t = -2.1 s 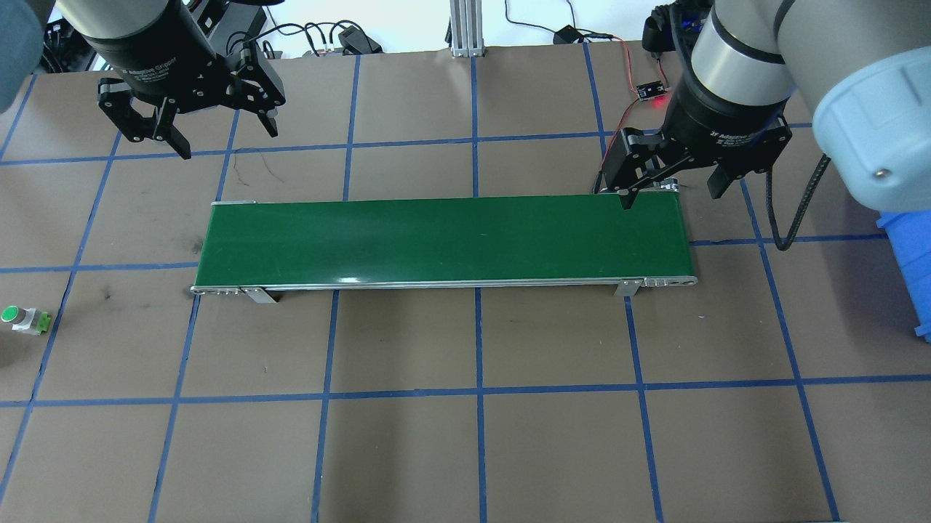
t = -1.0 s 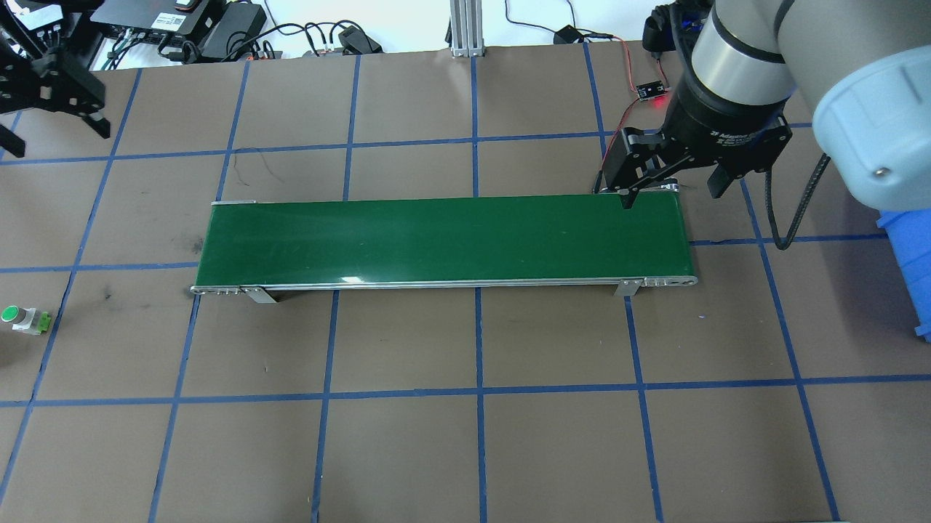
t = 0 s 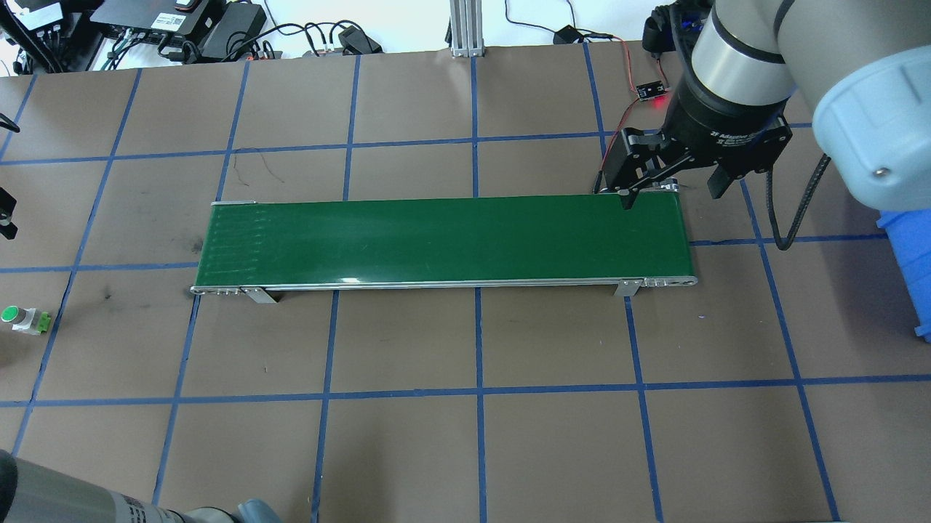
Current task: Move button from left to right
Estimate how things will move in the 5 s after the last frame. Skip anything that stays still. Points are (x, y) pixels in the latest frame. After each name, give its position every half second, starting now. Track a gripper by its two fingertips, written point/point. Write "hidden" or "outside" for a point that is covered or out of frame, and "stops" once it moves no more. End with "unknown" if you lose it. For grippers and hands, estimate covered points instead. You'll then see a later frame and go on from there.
green-capped push button: (26, 318) (26, 318) (26, 318) (26, 318) (26, 319) (26, 320) (24, 319) (20, 318) (10, 309) (20, 278) (77, 230)
robot's left gripper: outside/(9, 235) outside outside/(16, 288) outside/(30, 308) (2, 312)/(39, 320) (14, 314)/(41, 319) (21, 317)/(42, 320) (24, 318)/(38, 319) (6, 308)/(19, 307) (22, 281)/(37, 275) (78, 235)/(93, 222)

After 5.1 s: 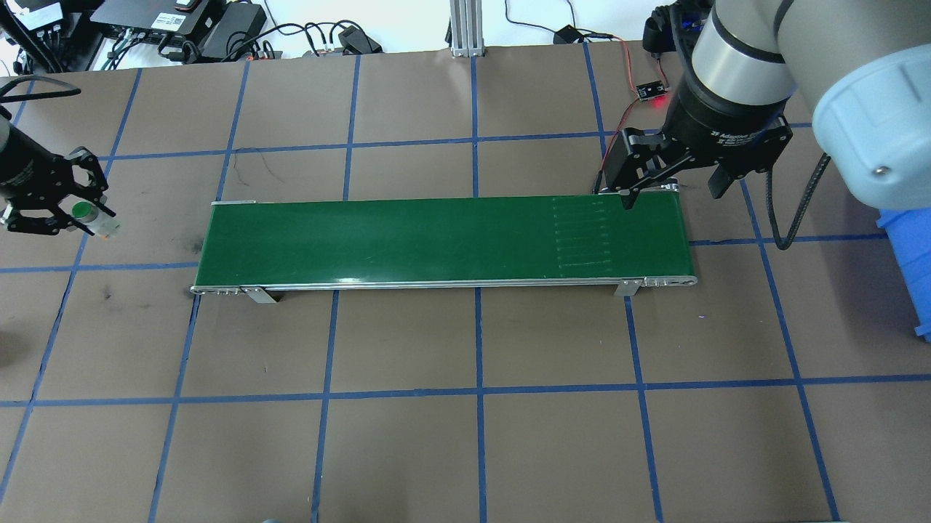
green-capped push button: (95, 218) (176, 197) (240, 218) (247, 222) (250, 225) (252, 227) (262, 230) (289, 232) (319, 232) (357, 232) (396, 231)
robot's left gripper: (103, 225)/(117, 212) (201, 211)/(212, 192) (236, 234)/(246, 215) (243, 236)/(252, 217) (246, 238)/(256, 219) (246, 241)/(257, 220) (240, 250)/(261, 211) (237, 255)/(263, 210) (233, 250)/(260, 204) (212, 213)/(256, 171) (187, 151)/(250, 119)
robot's right gripper: (628, 200)/(711, 192) (628, 201)/(711, 192) (628, 201)/(710, 192) (628, 201)/(710, 192) (627, 201)/(710, 192) (626, 200)/(709, 191) (626, 199)/(708, 190) (626, 200)/(708, 191) (620, 202)/(698, 194) (599, 216)/(666, 210) (591, 215)/(654, 209)

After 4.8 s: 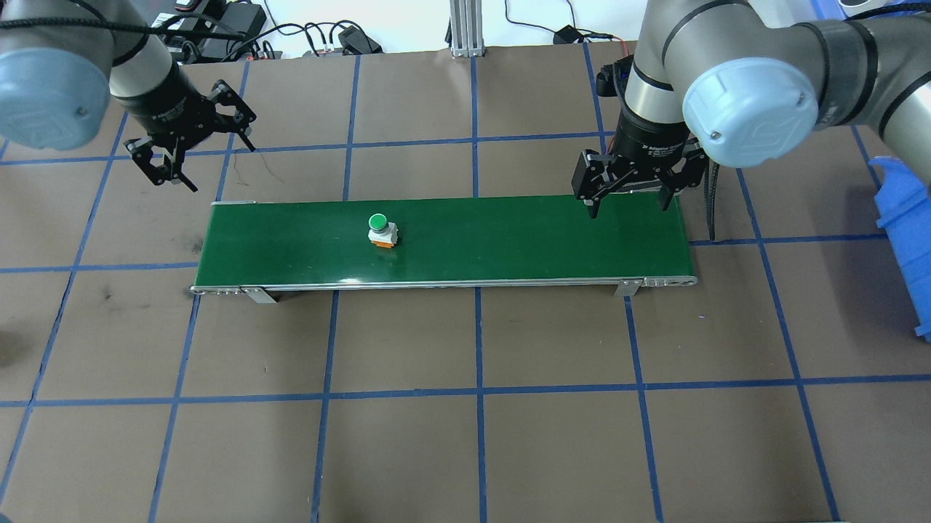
green-capped push button: (381, 231) (411, 231) (457, 230) (490, 228) (522, 228) (573, 226) (612, 222) (647, 214) (718, 194) (851, 174) hidden
robot's left gripper: (194, 182)/(248, 145) (169, 126)/(240, 103) (180, 103)/(257, 95) (204, 99)/(283, 95) (181, 94)/(267, 90) (181, 113)/(267, 109) (181, 111)/(266, 107) (170, 112)/(259, 108) (169, 126)/(258, 122) (183, 148)/(267, 143) (188, 153)/(270, 149)
robot's right gripper: (594, 212)/(659, 205) (587, 221)/(649, 216) (592, 222)/(649, 228) (587, 222)/(642, 236) (563, 219)/(619, 236) (553, 218)/(606, 234) (594, 220)/(616, 225) (636, 231)/(640, 232) (696, 193)/(700, 193) (847, 177)/(850, 177) outside

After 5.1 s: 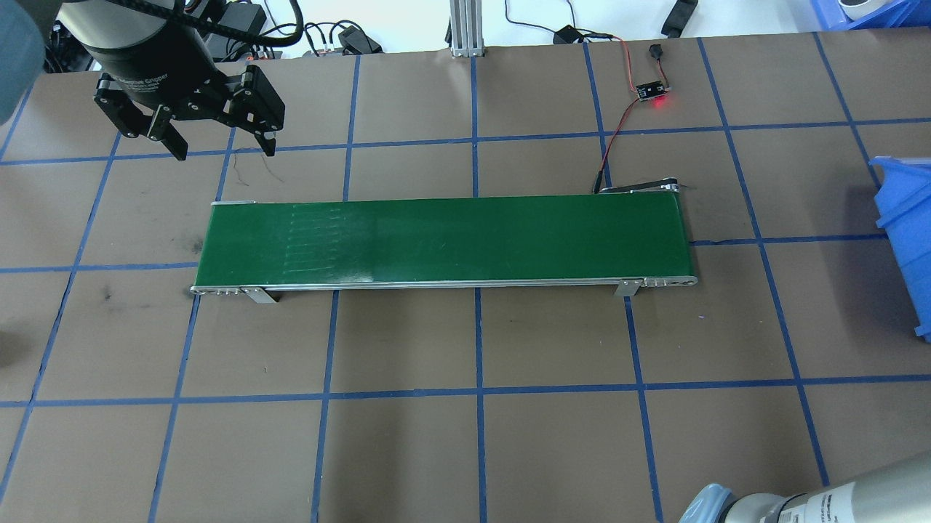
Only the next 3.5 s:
robot's left gripper: (188, 154)/(270, 150) (196, 156)/(276, 151) (203, 157)/(282, 154) (198, 159)/(278, 156) (198, 157)/(278, 155) (204, 159)/(282, 156) (214, 157)/(291, 151) (219, 144)/(295, 138)
robot's right gripper: outside outside outside outside outside outside (855, 183)/(910, 148) (701, 165)/(773, 140)

